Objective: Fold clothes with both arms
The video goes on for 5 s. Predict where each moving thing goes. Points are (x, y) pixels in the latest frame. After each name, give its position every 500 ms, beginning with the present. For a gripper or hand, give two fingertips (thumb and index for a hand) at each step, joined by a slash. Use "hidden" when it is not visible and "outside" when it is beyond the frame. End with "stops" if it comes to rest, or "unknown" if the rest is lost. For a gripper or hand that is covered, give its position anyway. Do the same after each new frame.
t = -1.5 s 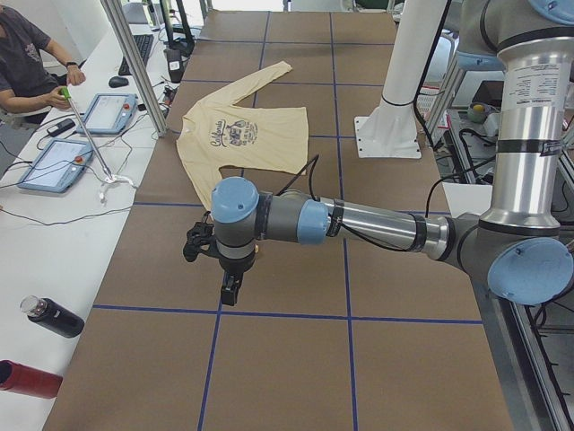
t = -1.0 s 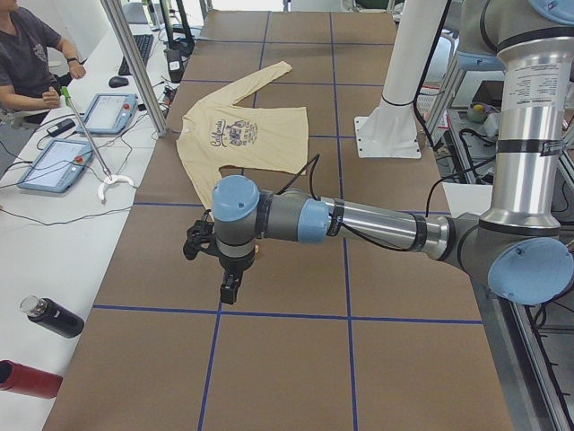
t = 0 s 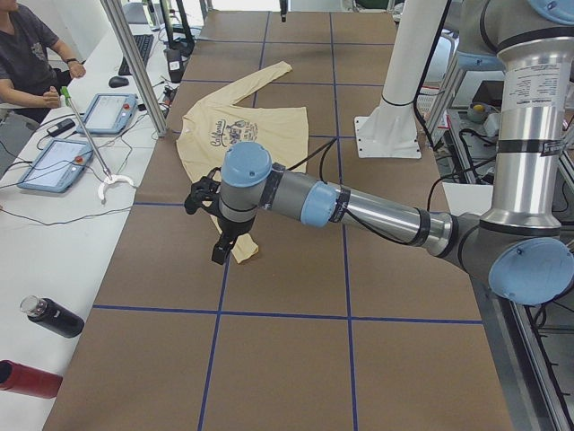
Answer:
hand on the left: (55, 89)/(58, 99) (75, 80)/(79, 88) (96, 71)/(100, 78) (111, 65)/(117, 70) stops
robot's right gripper: (284, 27)/(283, 21) (282, 47)/(281, 41) (285, 62)/(283, 55) (284, 68)/(282, 60) (285, 69)/(283, 61) (287, 68)/(285, 60) (287, 69)/(285, 62) (286, 69)/(285, 66) (286, 68)/(286, 67) (272, 65)/(272, 64) (254, 53)/(254, 53)

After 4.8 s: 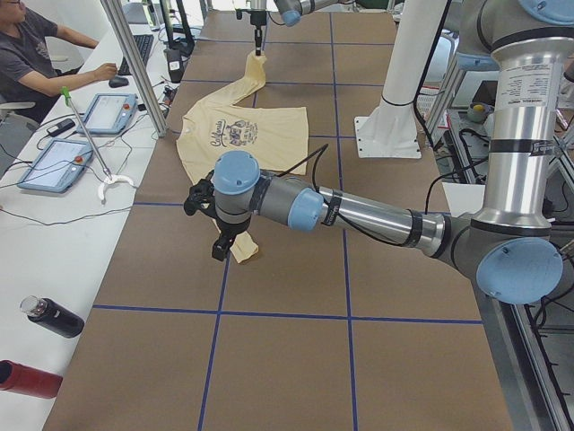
robot's left gripper: (224, 254)/(240, 227) (224, 256)/(240, 228) (223, 259)/(239, 230) (220, 261)/(235, 233) (216, 262)/(231, 233) (211, 261)/(226, 233) (207, 263)/(222, 234) (206, 251)/(218, 223) (220, 232)/(224, 207) (238, 245)/(239, 222) (238, 257)/(239, 234)
robot's right gripper: (259, 56)/(259, 56) (243, 51)/(243, 51) (221, 77)/(221, 77) (216, 102)/(216, 101) (226, 122)/(226, 122) (224, 126)/(224, 125) (212, 125)/(215, 119) (211, 122)/(217, 114) (228, 107)/(234, 97) (250, 96)/(253, 85) (252, 94)/(255, 83)

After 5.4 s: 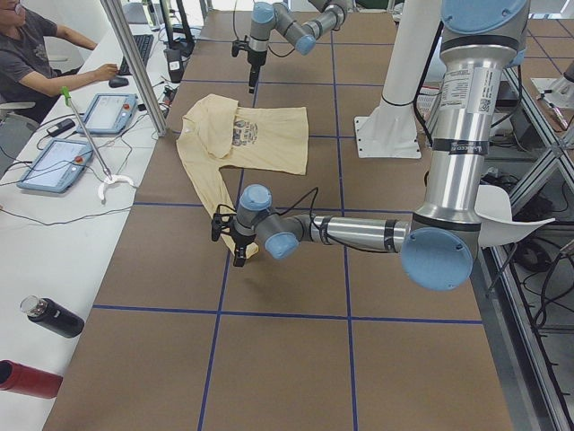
robot's left gripper: (236, 266)/(237, 246) (238, 266)/(240, 248) (239, 262)/(240, 248) (239, 253)/(239, 251) (242, 238)/(242, 238) (229, 187)/(229, 186) (215, 129)/(215, 128) (214, 76)/(213, 75) (218, 81)/(218, 81) (230, 98)/(230, 98) (247, 98)/(247, 97)
robot's right gripper: (252, 93)/(255, 83) (252, 94)/(255, 83) (252, 93)/(255, 83) (252, 93)/(254, 83) (251, 92)/(254, 82) (248, 84)/(251, 73) (253, 71)/(254, 60) (257, 70)/(258, 59) stops

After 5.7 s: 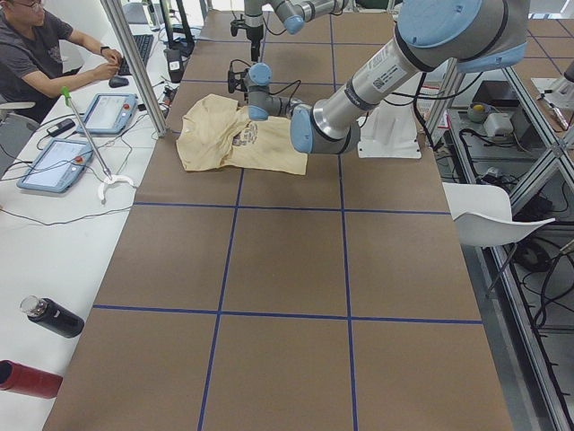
robot's left gripper: (243, 101)/(242, 81) (234, 113)/(233, 92) (239, 130)/(237, 109) (257, 126)/(257, 104) (262, 122)/(262, 100) (262, 122)/(262, 100) (262, 123)/(262, 101) (263, 123)/(263, 101) (263, 124)/(263, 102) (272, 138)/(272, 117) (301, 155)/(298, 137)
robot's right gripper: (257, 68)/(258, 57) (258, 69)/(260, 61) (272, 87)/(274, 80) (293, 104)/(294, 97) (301, 110)/(302, 103) (306, 114)/(307, 109) (307, 115)/(307, 110) (305, 112)/(305, 111) (304, 111)/(304, 110) (302, 109)/(302, 109) (299, 106)/(299, 105)

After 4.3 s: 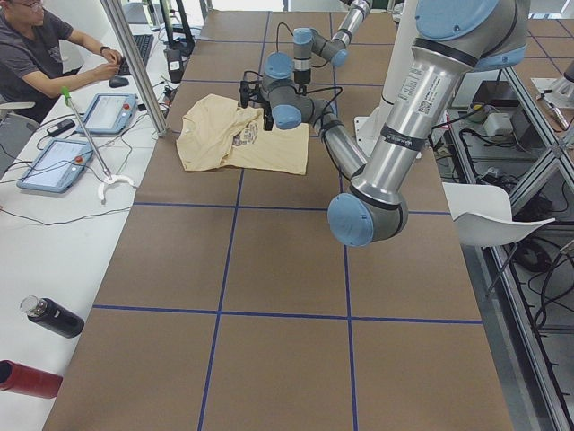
robot's left gripper: (266, 130)/(266, 108) (289, 150)/(287, 131) (309, 159)/(306, 141) (306, 165)/(303, 149) (300, 173)/(297, 157) (301, 178)/(297, 164) (302, 178)/(299, 164) (303, 177)/(300, 165) (302, 174)/(301, 169) (303, 165)/(303, 164) (307, 158)/(307, 157)
robot's right gripper: (303, 110)/(303, 110) (300, 107)/(300, 107) (298, 105)/(298, 104) (297, 104)/(298, 104) (297, 104)/(297, 103) (297, 103)/(297, 103) (296, 103)/(296, 103) (296, 103)/(296, 103) (295, 102)/(295, 102) (295, 101)/(295, 100) (298, 97)/(298, 97)

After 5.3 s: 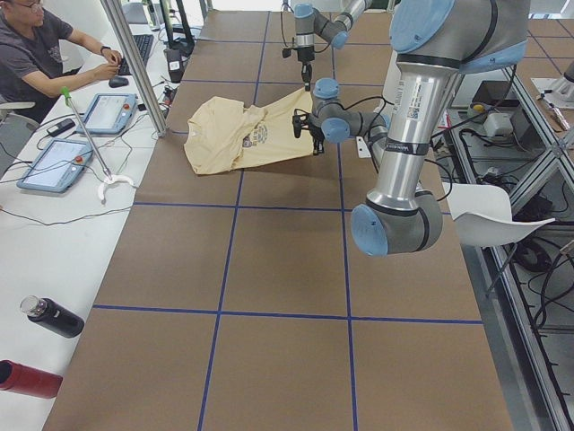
robot's left gripper: (315, 155)/(315, 154) (339, 152)/(339, 152) (331, 141)/(331, 141) (290, 131)/(290, 131) (245, 130)/(245, 130) (221, 143)/(221, 143) (218, 155)/(218, 155) (223, 157)/(223, 157) (225, 162)/(225, 161) (224, 163)/(224, 162) (224, 162)/(224, 147)
robot's right gripper: (308, 92)/(308, 92) (330, 87)/(330, 87) (315, 86)/(315, 85) (273, 75)/(273, 75) (240, 75)/(240, 75) (228, 85)/(228, 85) (233, 96)/(233, 96) (235, 100)/(235, 99) (236, 101)/(236, 101) (235, 102)/(235, 102) (230, 101)/(236, 98)

